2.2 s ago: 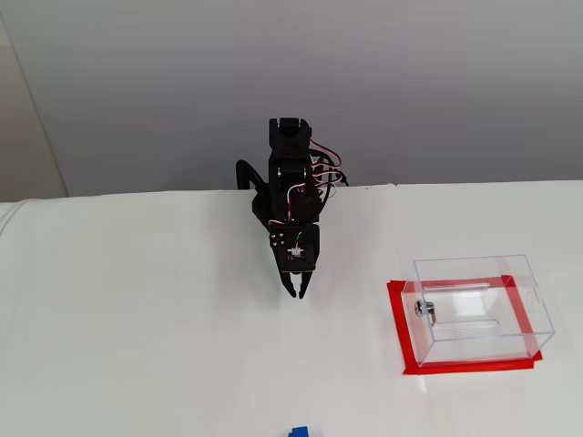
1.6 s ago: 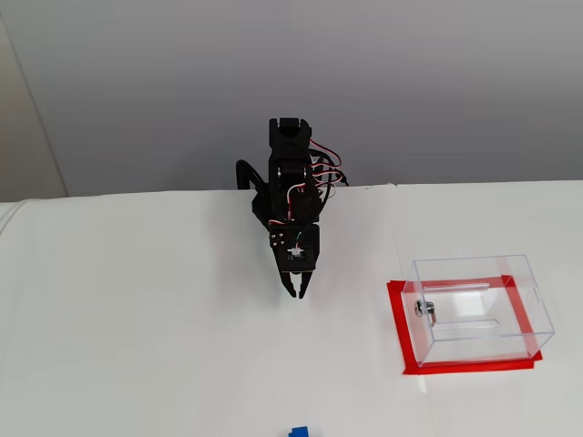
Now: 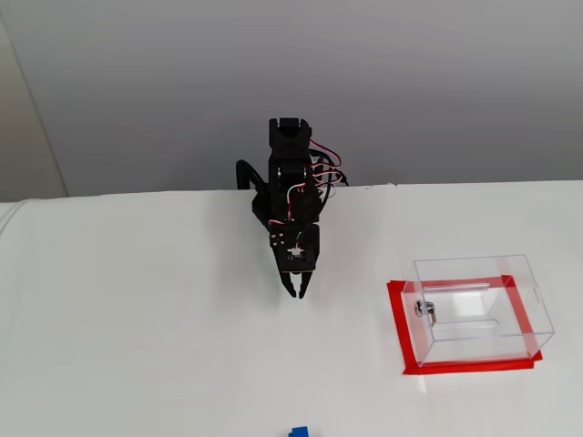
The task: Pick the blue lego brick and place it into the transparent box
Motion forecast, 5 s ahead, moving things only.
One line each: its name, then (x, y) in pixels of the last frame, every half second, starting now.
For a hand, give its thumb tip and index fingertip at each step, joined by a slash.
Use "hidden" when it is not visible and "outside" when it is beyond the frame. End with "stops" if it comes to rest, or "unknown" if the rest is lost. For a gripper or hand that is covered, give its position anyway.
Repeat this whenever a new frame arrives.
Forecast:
blue lego brick: (299, 433) (299, 433) (299, 433) (299, 433) (299, 433) (299, 433) (325, 431) (333, 426) stops
human hand: outside outside outside outside outside (287, 435)/(315, 435) (310, 432)/(341, 432) (310, 430)/(360, 429) outside outside outside

